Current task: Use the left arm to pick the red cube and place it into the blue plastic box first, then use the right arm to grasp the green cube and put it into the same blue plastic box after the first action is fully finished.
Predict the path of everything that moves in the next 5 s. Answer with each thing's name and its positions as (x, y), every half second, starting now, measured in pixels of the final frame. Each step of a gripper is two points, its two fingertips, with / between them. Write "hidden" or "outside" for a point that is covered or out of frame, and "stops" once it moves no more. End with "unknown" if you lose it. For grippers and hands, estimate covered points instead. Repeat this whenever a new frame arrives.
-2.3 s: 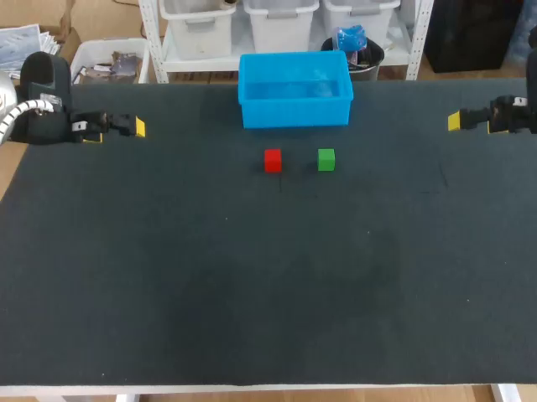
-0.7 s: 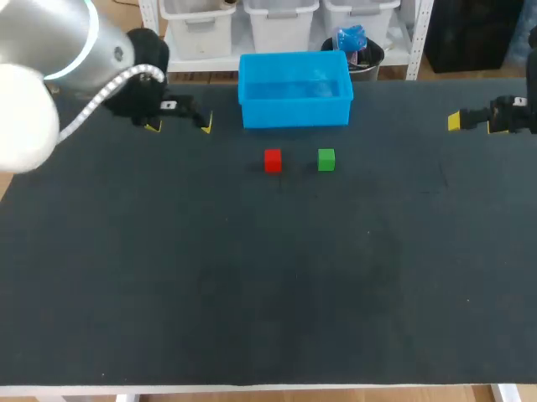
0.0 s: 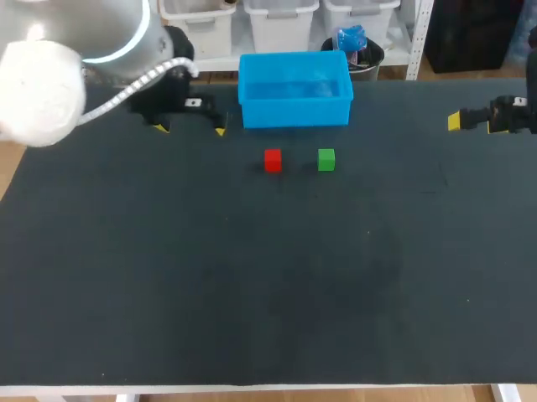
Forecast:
red cube: (273, 161) (273, 161) (273, 161) (273, 161) (273, 161) (273, 161) (271, 161) (269, 154) (261, 120) (253, 85) (258, 77)
robot's left gripper: (166, 127)/(216, 130) (213, 129)/(263, 128) (233, 136)/(282, 135) (242, 152)/(289, 151) (243, 160)/(288, 160) (246, 164)/(291, 163) (245, 163)/(288, 163) (261, 162)/(276, 162) (259, 126)/(275, 126) (245, 87)/(261, 89) (229, 82)/(242, 87)

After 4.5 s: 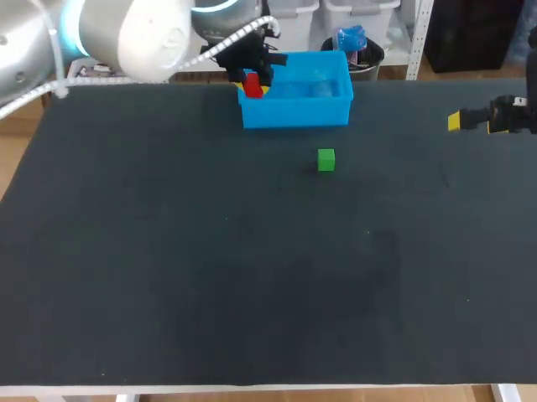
red cube: (253, 85) (258, 77) (263, 68) (268, 59) (272, 70) (276, 81) (279, 94) (282, 104) stops
robot's left gripper: (245, 87)/(261, 89) (229, 82)/(242, 87) (243, 76)/(255, 80) (264, 57)/(275, 61) (270, 66)/(282, 69) (268, 79)/(280, 82) (262, 76)/(292, 86) (259, 54)/(292, 66) (229, 53)/(262, 65) (196, 73)/(230, 88) (157, 104)/(189, 121)

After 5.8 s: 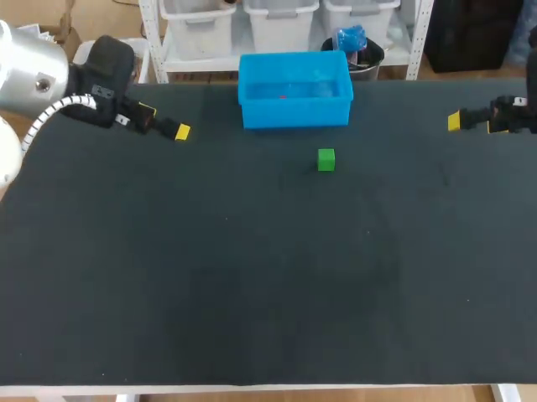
green cube: (326, 160) (326, 160) (326, 160) (326, 160) (326, 160) (326, 160) (326, 160) (326, 160) (326, 160) (326, 160) (328, 149)
robot's right gripper: (452, 126)/(489, 129) (428, 123)/(467, 125) (370, 134)/(415, 131) (365, 133)/(411, 130) (358, 135)/(407, 134) (326, 135)/(376, 133) (316, 139)/(364, 138) (312, 152)/(358, 151) (310, 156)/(354, 155) (312, 159)/(355, 157) (316, 163)/(349, 161)

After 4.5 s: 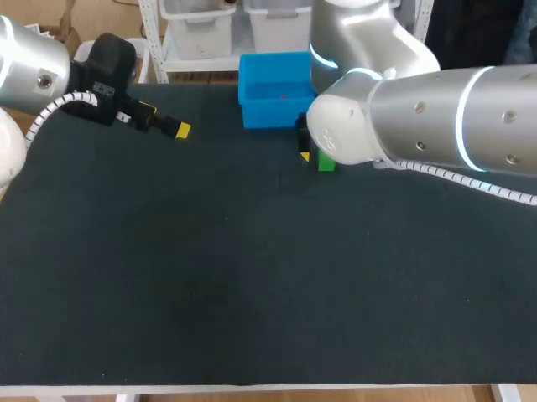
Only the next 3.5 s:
green cube: (326, 160) (328, 149) (329, 138) (329, 123) (325, 99) (325, 99) (326, 87) (324, 70)
robot's right gripper: (312, 159)/(355, 157) (316, 163)/(349, 161) (326, 160)/(342, 159) (325, 119)/(341, 119) (318, 97)/(334, 98) (317, 99)/(333, 100) (319, 85)/(335, 87) (316, 67)/(331, 69)

